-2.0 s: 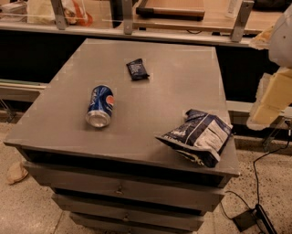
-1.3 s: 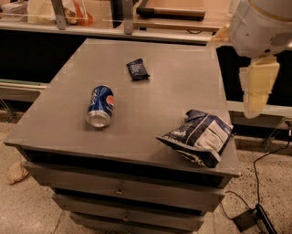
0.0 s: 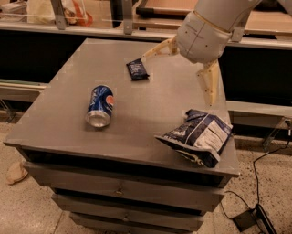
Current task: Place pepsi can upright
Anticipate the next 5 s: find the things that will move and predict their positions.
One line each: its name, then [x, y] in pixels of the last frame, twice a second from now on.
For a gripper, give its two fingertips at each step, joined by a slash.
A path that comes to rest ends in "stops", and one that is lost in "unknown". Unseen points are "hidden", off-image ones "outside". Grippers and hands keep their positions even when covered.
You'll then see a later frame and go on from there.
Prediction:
robot gripper with yellow fingers: [142, 58]/[210, 106] [124, 56]/[199, 103] [94, 64]/[178, 101] [76, 64]/[159, 99] [60, 61]/[143, 92] [52, 60]/[133, 85] [56, 66]/[134, 86] [57, 70]/[134, 88] [60, 72]/[133, 90] [65, 77]/[134, 93] [71, 82]/[136, 98]

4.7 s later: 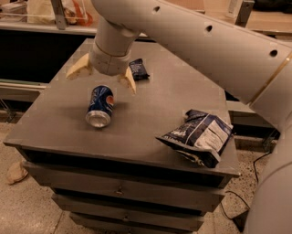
blue pepsi can: [100, 106] [100, 106] [100, 106] [100, 106] [97, 91] [97, 73] [100, 63] [103, 62] [115, 60] [117, 60] [120, 59]
robot gripper with yellow fingers: [67, 78]/[135, 95] [72, 84]/[135, 100] [76, 92]/[132, 106] [86, 100]/[123, 107] [84, 85]/[114, 91] [82, 67]/[114, 70] [84, 56]/[117, 57] [87, 56]/[119, 56] [99, 55]/[127, 52] [101, 53]/[125, 49] [103, 51]/[122, 46]

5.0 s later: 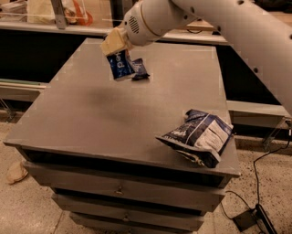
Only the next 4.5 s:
blue pepsi can: [120, 59] [120, 62] [121, 65] [124, 66] [124, 72] [122, 74] [120, 77] [123, 80] [126, 84] [127, 86]
robot gripper with yellow fingers: [103, 51]/[122, 46] [105, 59]/[120, 48] [107, 64]/[120, 49] [111, 65]/[123, 49] [112, 70]/[123, 55] [110, 73]/[121, 58] [109, 75]/[120, 60] [112, 78]/[123, 63] [114, 82]/[127, 66] [113, 91]/[144, 63]

